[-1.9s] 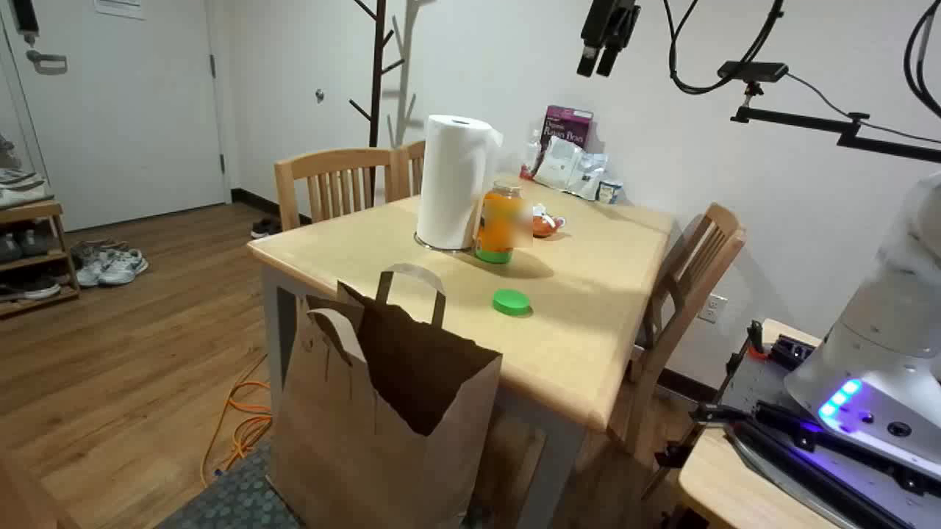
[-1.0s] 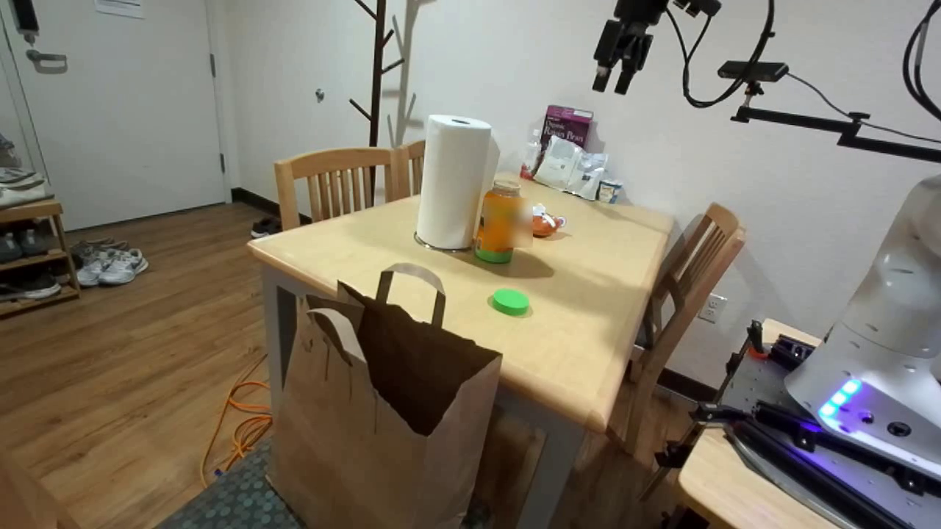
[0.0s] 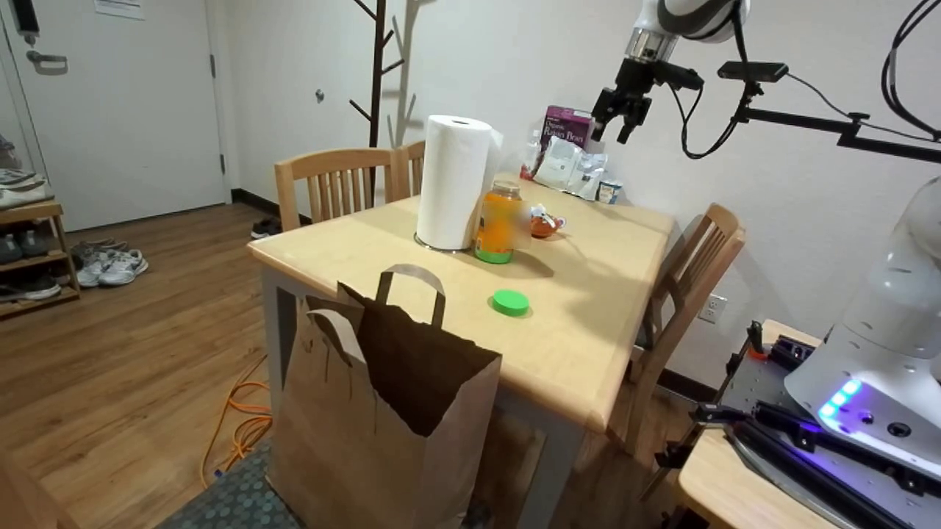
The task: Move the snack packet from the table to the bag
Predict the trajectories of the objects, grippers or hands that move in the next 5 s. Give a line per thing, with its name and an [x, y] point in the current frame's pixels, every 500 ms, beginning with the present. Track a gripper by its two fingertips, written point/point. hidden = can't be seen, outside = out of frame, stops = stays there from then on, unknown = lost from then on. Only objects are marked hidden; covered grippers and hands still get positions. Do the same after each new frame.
gripper: [620, 143]/[596, 141] [594, 158]/[572, 155] [590, 164]/[570, 163] [577, 192]/[563, 192] [565, 198]/[552, 200] [559, 203]/[542, 207] [557, 206]/[536, 208] [555, 210]/[530, 209] [567, 213]/[542, 214] [573, 209]/[552, 213] [560, 214]/[540, 218]

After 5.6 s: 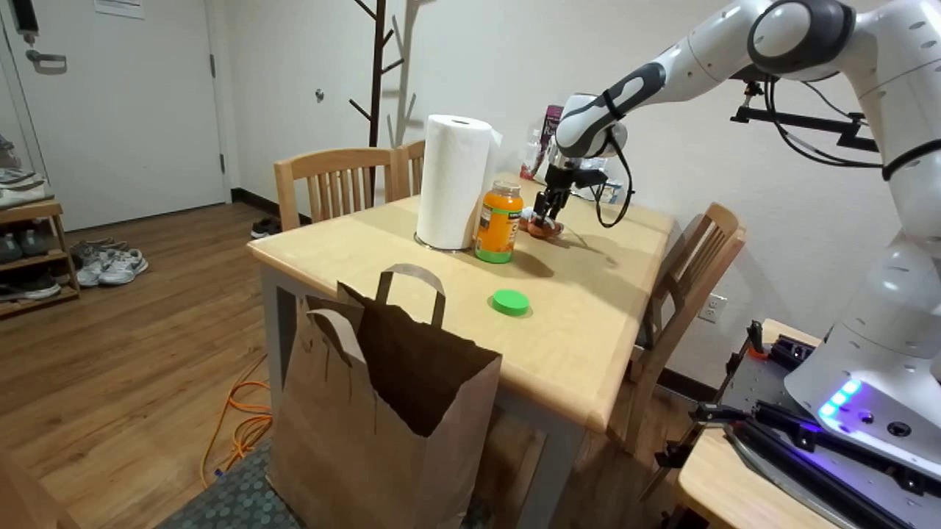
orange and white snack packet: [541, 225] [536, 218] [525, 179] [521, 121] [515, 95] [510, 68] [490, 61] [471, 61] [459, 60] [444, 65] [435, 93]
gripper: [551, 222]/[539, 226] [544, 221]/[540, 223] [532, 185]/[530, 186] [531, 118]/[530, 118] [533, 99]/[531, 99] [523, 66]/[521, 66] [502, 63]/[501, 63] [488, 65]/[488, 65] [474, 58]/[475, 58] [458, 76]/[460, 76] [454, 95]/[457, 95]

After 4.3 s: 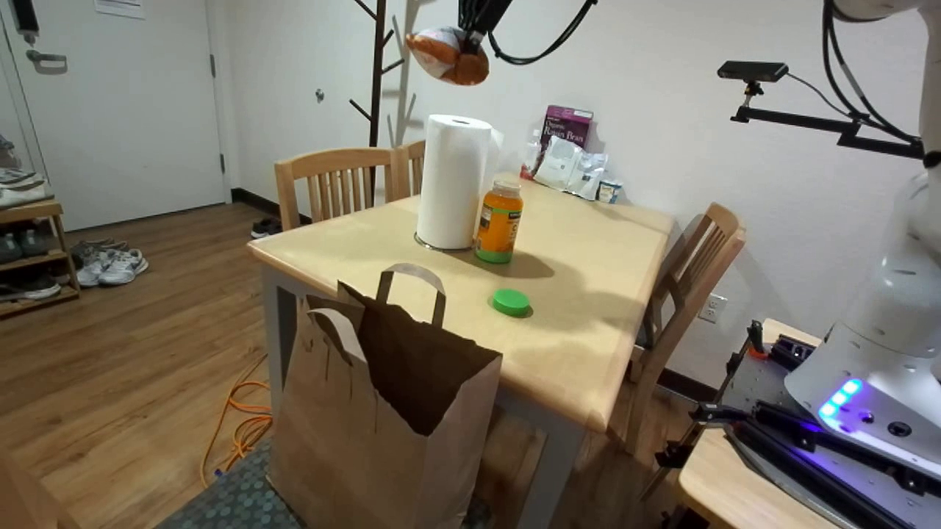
orange and white snack packet: [447, 56] [438, 83] [429, 105] [422, 116] [415, 128] [404, 170] [400, 197] [396, 229] [388, 275] [392, 310] [427, 330]
gripper: [464, 61]/[466, 61] [455, 93]/[458, 93] [440, 129]/[443, 130] [407, 182]/[412, 183] [422, 129]/[425, 131] [420, 171]/[425, 172] [418, 200]/[423, 201] [417, 210]/[422, 211] [401, 265]/[407, 266] [393, 296]/[399, 296] [411, 319]/[417, 318]

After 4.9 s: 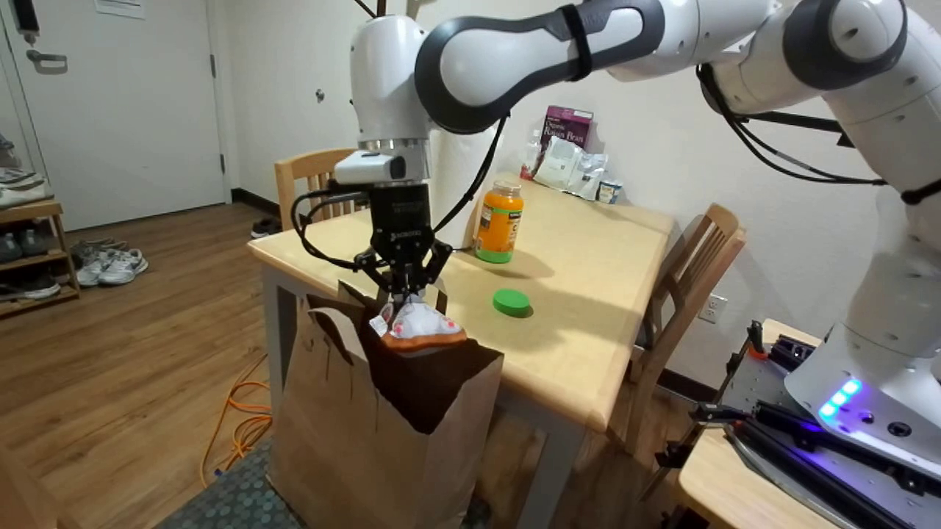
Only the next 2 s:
orange and white snack packet: [422, 329] [458, 335] hidden hidden hidden
gripper: [408, 317]/[414, 315] [429, 328]/[435, 325] [413, 328]/[443, 312] [367, 285]/[425, 271] [345, 193]/[404, 200]

